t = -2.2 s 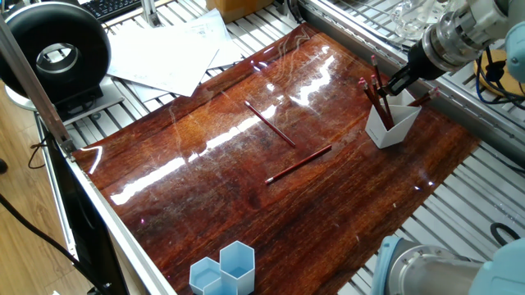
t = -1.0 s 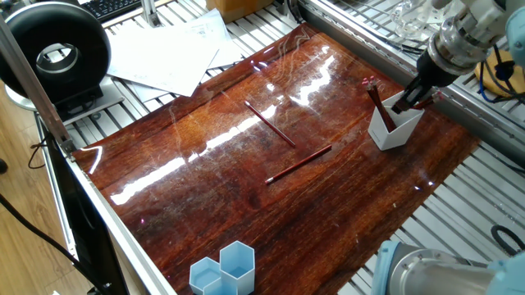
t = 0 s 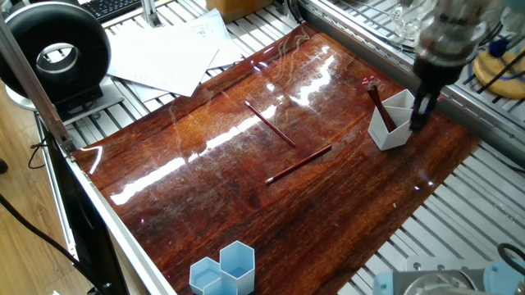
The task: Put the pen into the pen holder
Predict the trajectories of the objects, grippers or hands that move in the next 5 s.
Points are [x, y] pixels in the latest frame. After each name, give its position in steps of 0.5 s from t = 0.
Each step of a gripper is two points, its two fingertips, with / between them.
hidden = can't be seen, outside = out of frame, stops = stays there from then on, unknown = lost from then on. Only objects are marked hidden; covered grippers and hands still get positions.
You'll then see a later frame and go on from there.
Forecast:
gripper: [412, 131]/[415, 122] [404, 155]/[404, 146] [398, 158]/[398, 156] [403, 158]/[399, 147] [404, 166]/[399, 155] [400, 170]/[393, 158] [362, 176]/[356, 163] [340, 171]/[332, 158] [327, 166]/[319, 154] [300, 161]/[292, 149] [292, 154]/[283, 142]

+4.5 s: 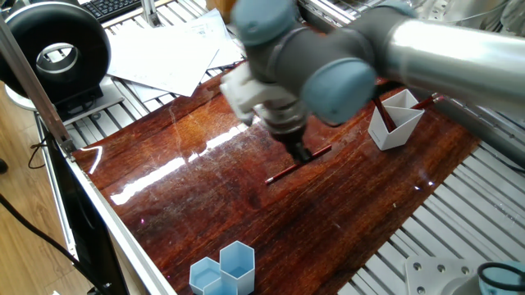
gripper: [300, 161]/[292, 149] [292, 154]/[283, 142] [308, 146]/[298, 132] [317, 142]/[308, 128] [314, 143]/[304, 127] [307, 149]/[297, 132] [298, 158]/[290, 141] [301, 159]/[293, 144] [304, 165]/[294, 148] [299, 175]/[289, 159] [299, 178]/[289, 162]

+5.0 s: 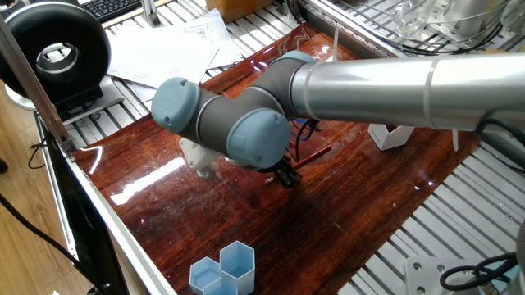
red pencil with eraser: [299, 165] [299, 166] [299, 168] [306, 164] [315, 158] [323, 153] [315, 150] [313, 148] [329, 127] [338, 109] [350, 88]
gripper: [299, 178]/[289, 162] [292, 171]/[291, 171] [289, 171]/[289, 170] [297, 149]/[297, 148] [314, 130]/[314, 130] [310, 145]/[310, 144] [306, 142]/[306, 142] [305, 141]/[305, 141] [324, 121]/[324, 120] [349, 92]/[349, 91] [339, 83]/[339, 82]

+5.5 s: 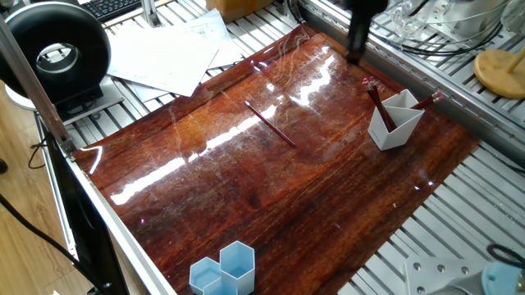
red pencil with eraser: [363, 70] [374, 58] [386, 57] [393, 60] [389, 64] [384, 70] [381, 74] [380, 78] [380, 81] [381, 83] [381, 86]
gripper: [352, 61]/[352, 61] [363, 46]/[363, 45] [378, 51]/[378, 50] [388, 52]/[388, 52] [383, 55]/[383, 54] [381, 62]/[381, 62] [377, 66]/[378, 66] [377, 69]/[377, 69] [377, 72]/[377, 71] [378, 75]/[378, 75] [378, 78]/[378, 78]

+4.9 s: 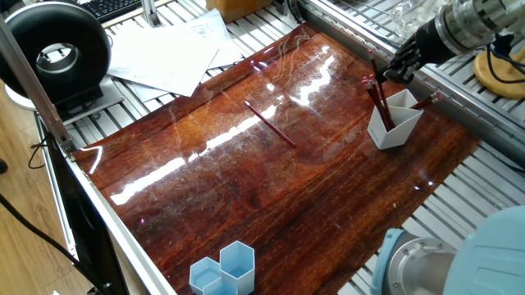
red pencil with eraser: [381, 86] [382, 94] [383, 104] stops
gripper: [378, 78]/[378, 78] [378, 85]/[380, 80] [384, 91]/[388, 82] [397, 92]/[400, 83] [410, 92]/[414, 85] [419, 92]/[420, 91] [423, 97]/[424, 97] [428, 108]/[434, 96] [387, 111]/[394, 101] [340, 111]/[347, 104] [321, 113]/[329, 105]

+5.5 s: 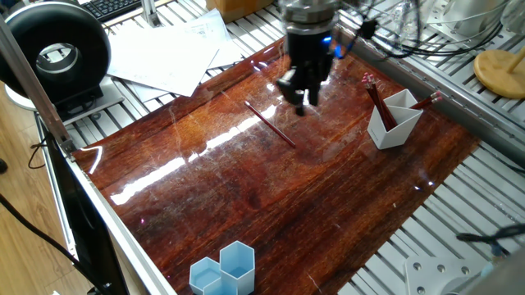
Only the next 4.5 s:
gripper: [299, 113]/[313, 103] [279, 111]/[292, 101] [283, 112]/[295, 103] [283, 114]/[295, 104] [277, 122]/[288, 113] [278, 125]/[288, 118] [278, 126]/[288, 119] [276, 126]/[287, 119] [262, 118]/[272, 111] [256, 114]/[266, 107]

